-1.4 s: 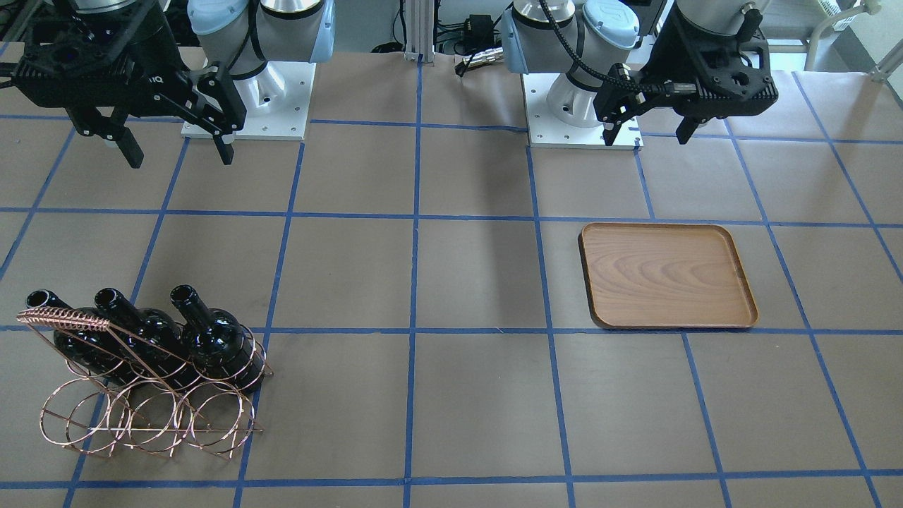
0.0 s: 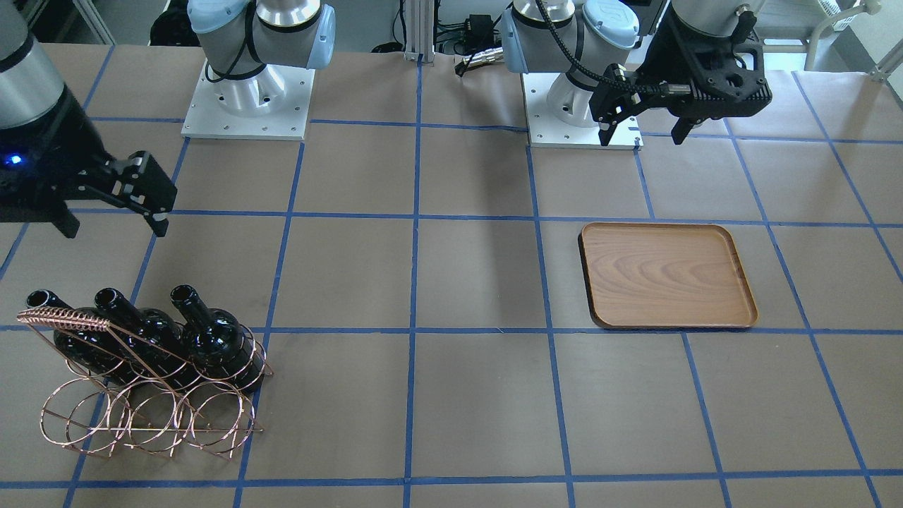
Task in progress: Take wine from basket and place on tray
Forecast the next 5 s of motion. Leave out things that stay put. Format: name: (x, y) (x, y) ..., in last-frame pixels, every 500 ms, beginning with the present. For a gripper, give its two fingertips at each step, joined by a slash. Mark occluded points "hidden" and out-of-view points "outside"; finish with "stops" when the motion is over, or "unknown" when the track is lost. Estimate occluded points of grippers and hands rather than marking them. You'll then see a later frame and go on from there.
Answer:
dark wine bottle: (152, 340) (152, 340) (152, 340) (150, 337) (145, 332) (140, 326) (157, 277) (180, 230) (331, 230) (447, 228) (494, 225)
robot's left gripper: (671, 141)/(605, 142) (672, 140)/(606, 141) (673, 140)/(607, 141) (673, 140)/(606, 141) (673, 140)/(606, 141) (673, 140)/(606, 141) (672, 141)/(606, 142) (680, 140)/(613, 141) (696, 141)/(628, 143) (726, 144)/(657, 143) (721, 141)/(652, 140)
robot's right gripper: (166, 227)/(84, 228) (139, 292)/(62, 295) (149, 311)/(83, 314) (149, 308)/(108, 310) (135, 307)/(108, 308) (110, 289)/(82, 290) (105, 210)/(74, 211) (207, 171)/(181, 170) (347, 184)/(325, 182) (457, 184)/(436, 181) (524, 175)/(504, 172)

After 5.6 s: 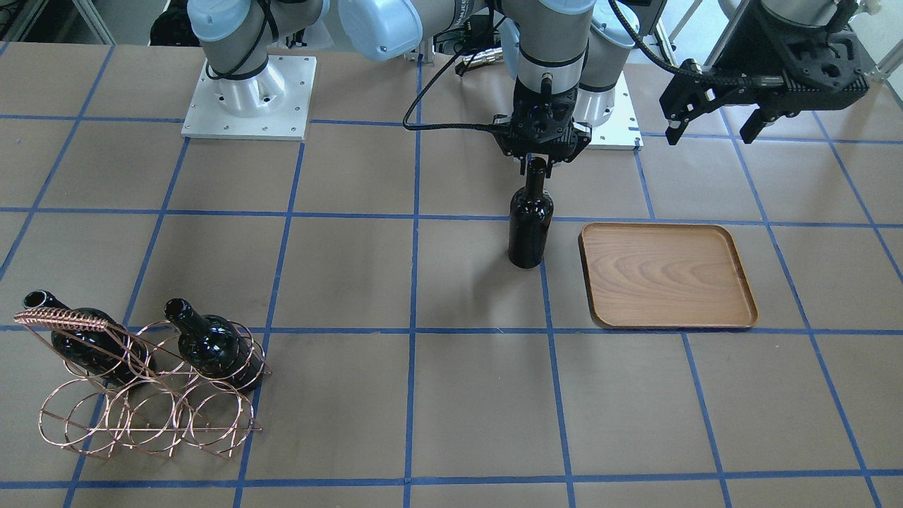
dark wine bottle: (531, 223) (533, 224) (535, 224) (536, 224) (536, 224) (536, 224) (536, 224) (536, 224) (536, 224) (536, 223) (553, 223)
robot's left gripper: (737, 140)/(670, 141) (746, 133)/(679, 133) (737, 130)/(671, 129) (681, 145)/(617, 138) (616, 170)/(556, 158) (593, 186)/(537, 174) (576, 193)/(526, 180) (573, 192)/(531, 181) (565, 191)/(538, 185) (560, 190)/(541, 185) (582, 188)/(562, 184)
robot's right gripper: (543, 172)/(522, 169) (566, 163)/(513, 158) (545, 154)/(483, 150) (426, 144)/(356, 140) (287, 144)/(208, 141) (264, 132)/(183, 132) stops

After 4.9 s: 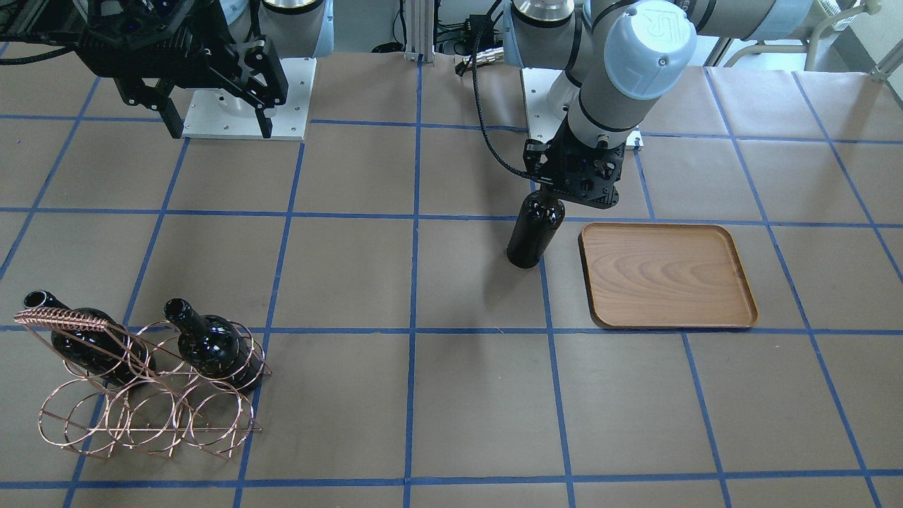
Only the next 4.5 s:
dark wine bottle: (536, 223) (599, 223) (662, 223) (693, 228) (692, 238) stops
robot's left gripper: (572, 189)/(553, 185) (620, 184)/(599, 181) (710, 183)/(688, 179) (733, 190)/(712, 186) (728, 209)/(708, 205) (731, 211)/(712, 207) (751, 207)/(709, 198) (785, 167)/(719, 161) (731, 142)/(661, 142) (654, 130)/(583, 122)

